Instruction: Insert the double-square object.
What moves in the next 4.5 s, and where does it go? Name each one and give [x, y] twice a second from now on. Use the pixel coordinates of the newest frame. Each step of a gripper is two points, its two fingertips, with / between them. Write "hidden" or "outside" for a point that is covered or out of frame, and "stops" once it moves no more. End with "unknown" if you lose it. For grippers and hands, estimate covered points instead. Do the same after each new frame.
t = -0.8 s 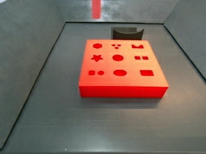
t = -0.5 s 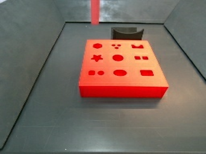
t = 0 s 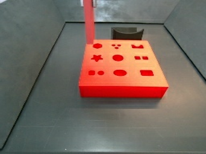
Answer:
red double-square peg: [89, 20] [96, 19] [106, 25] [119, 30] [133, 28] [137, 31] [142, 35] [145, 39] [146, 41] [146, 45]
gripper: [98, 5]/[81, 5] [104, 4]/[87, 3] [113, 16]/[99, 14] [127, 23]/[114, 20] [140, 20]/[128, 17] [148, 29]/[139, 25] [150, 29]/[144, 24] [148, 35]/[145, 29] [149, 38]/[147, 31] [149, 41]/[146, 35]

